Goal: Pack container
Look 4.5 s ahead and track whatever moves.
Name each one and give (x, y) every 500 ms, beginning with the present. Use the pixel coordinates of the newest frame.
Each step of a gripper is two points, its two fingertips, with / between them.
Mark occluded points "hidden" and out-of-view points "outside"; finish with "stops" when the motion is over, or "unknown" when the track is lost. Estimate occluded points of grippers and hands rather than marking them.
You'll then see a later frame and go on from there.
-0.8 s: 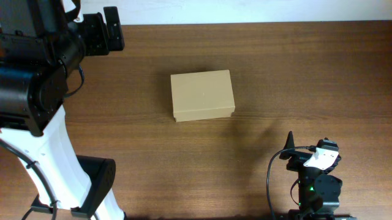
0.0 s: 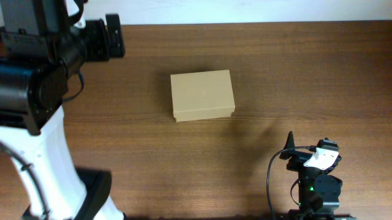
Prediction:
robot's left gripper: (70, 33)/(118, 30) (37, 78)/(89, 69) (59, 120)/(100, 110) (76, 129)/(112, 121) (84, 134)/(118, 126) (89, 138)/(122, 130) (92, 140)/(124, 132) (89, 144)/(121, 135) stops

